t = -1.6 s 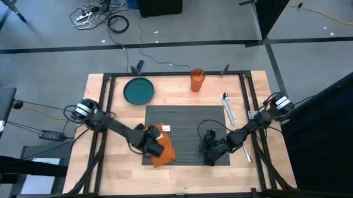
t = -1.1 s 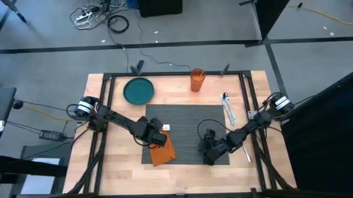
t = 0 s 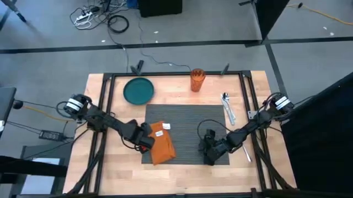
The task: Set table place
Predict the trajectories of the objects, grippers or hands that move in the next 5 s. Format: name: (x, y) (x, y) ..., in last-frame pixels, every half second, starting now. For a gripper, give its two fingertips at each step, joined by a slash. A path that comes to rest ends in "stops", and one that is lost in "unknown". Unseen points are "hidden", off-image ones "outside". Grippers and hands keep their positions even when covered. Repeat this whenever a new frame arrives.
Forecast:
orange folded napkin: (160, 142) (160, 140) (160, 138) (160, 136) (160, 135) (159, 134) (159, 134) (154, 138) (151, 141) stops
left gripper: (148, 135)/(146, 139) (150, 129)/(149, 133) (152, 123)/(152, 127) (154, 123)/(153, 127) (154, 133)/(153, 137) (154, 143)/(153, 146) (155, 148)/(155, 150) (151, 153)/(152, 154) (151, 156)/(153, 158) (157, 156)/(158, 159) (162, 156)/(163, 161)
right gripper: (200, 146)/(201, 151) (200, 146)/(201, 151) (200, 146)/(201, 151) (201, 146)/(201, 151) (201, 147)/(202, 152) (202, 147)/(203, 153) (205, 148)/(205, 154) (205, 147)/(206, 153) (210, 142)/(212, 148) (222, 137)/(225, 143) (233, 131)/(237, 139)

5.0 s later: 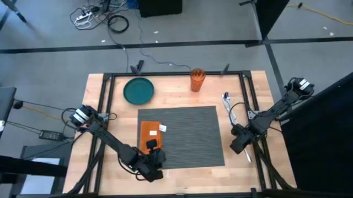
gray striped placemat: (179, 137) (179, 137) (179, 137) (179, 137) (179, 137) (178, 138) (178, 138) (180, 136) (183, 132) stops
silver fork: (243, 147) (237, 147) (219, 144) (185, 138) (161, 138) (153, 139) (151, 140) (152, 138) (154, 135) stops
left gripper: (162, 156)/(163, 161) (162, 157)/(163, 161) (161, 154)/(163, 159) (158, 146)/(161, 152) (158, 141)/(159, 148) (158, 141)/(159, 147) (157, 141)/(159, 147) (157, 141)/(159, 147) (158, 141)/(159, 147) (157, 139)/(157, 145) (156, 137)/(155, 144)
right gripper: (233, 131)/(237, 139) (229, 135)/(232, 140) (215, 137)/(216, 140) (183, 136)/(184, 138) (160, 135)/(161, 137) (151, 136)/(152, 138) (149, 136)/(150, 139) (150, 135)/(151, 139) (153, 133)/(155, 139) (168, 135)/(170, 141) (184, 137)/(185, 144)

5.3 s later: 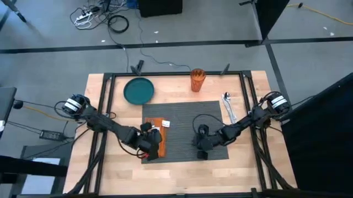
left gripper: (156, 135)/(154, 143) (156, 136)/(154, 144) (156, 137)/(154, 144) (157, 139)/(155, 147) (156, 145)/(154, 152) (159, 144)/(158, 151) (162, 141)/(161, 148) (173, 139)/(172, 146) (172, 140)/(170, 147) (175, 138)/(174, 145) (177, 134)/(176, 142)
right gripper: (194, 139)/(194, 145) (193, 139)/(193, 145) (192, 139)/(192, 145) (191, 139)/(192, 145) (191, 139)/(192, 145) (191, 139)/(192, 145) (193, 139)/(194, 146) (209, 133)/(210, 139) (206, 141)/(207, 147) (213, 129)/(214, 136) (221, 111)/(223, 117)

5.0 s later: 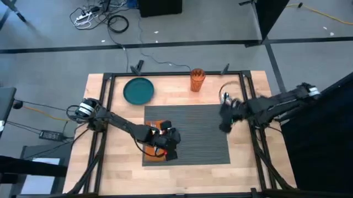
silver spoon: (231, 106) (231, 106) (231, 106) (231, 106) (230, 108) (227, 118) (221, 127) stops
left gripper: (177, 134)/(176, 142) (178, 131)/(177, 139) (178, 131)/(177, 139) (178, 131)/(178, 139) (178, 131)/(178, 139) (180, 132)/(180, 140) (182, 135)/(182, 142) (182, 136)/(182, 142) stops
right gripper: (221, 111)/(223, 117) (225, 99)/(228, 105) (226, 99)/(230, 103) (228, 100)/(230, 102) (227, 101)/(228, 102) (223, 110)/(225, 111) (219, 119)/(220, 120) (218, 120)/(221, 121) (218, 118)/(222, 120) (215, 116)/(220, 118) (214, 115)/(219, 116)

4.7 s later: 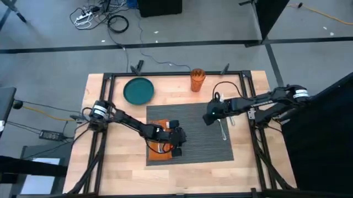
silver table knife: (228, 110) (228, 110) (228, 110) (228, 110) (228, 110) (229, 110) (231, 108) (232, 110) (230, 110) (222, 105) (215, 100)
right gripper: (213, 115)/(218, 117) (215, 114)/(220, 116) (219, 111)/(224, 112) (224, 105)/(229, 106) (224, 105)/(229, 107) (226, 106)/(230, 107) (229, 106)/(231, 107) (228, 106)/(230, 107) (227, 105)/(228, 106) (220, 101)/(221, 103) (215, 97)/(215, 100)

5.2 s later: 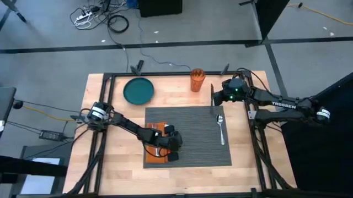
gray striped placemat: (186, 137) (187, 137) (187, 137) (187, 137) (187, 138) (185, 140) (181, 144) stops
orange folded napkin: (157, 142) (157, 142) (158, 142) (158, 142) (158, 143) (156, 146) (152, 150) stops
silver fork: (156, 140) (156, 140) (156, 140) (157, 140) (156, 141) (154, 143) (151, 148) stops
silver spoon: (221, 129) (221, 129) (222, 129) (222, 129) (221, 129) (220, 132) (217, 137) stops
silver table knife: (212, 100) (212, 107) (211, 115) (211, 121) (211, 121) (209, 123) (207, 128) (208, 130) (208, 130) stops
left gripper: (181, 137)/(180, 144) (186, 135)/(186, 141) (191, 133)/(192, 138) (196, 129)/(197, 134) (200, 122)/(201, 127) (199, 122)/(200, 127) (198, 121)/(199, 125) (200, 118)/(200, 123) (201, 118)/(202, 122) (202, 119)/(202, 123) (200, 123)/(201, 127)
right gripper: (212, 97)/(212, 99) (211, 105)/(212, 107) (210, 113)/(212, 114) (209, 119)/(211, 120) (208, 118)/(210, 119) (205, 118)/(207, 119) (203, 121)/(206, 122) (204, 122)/(206, 123) (205, 122)/(208, 123) (207, 123)/(211, 124) (210, 125)/(215, 127)

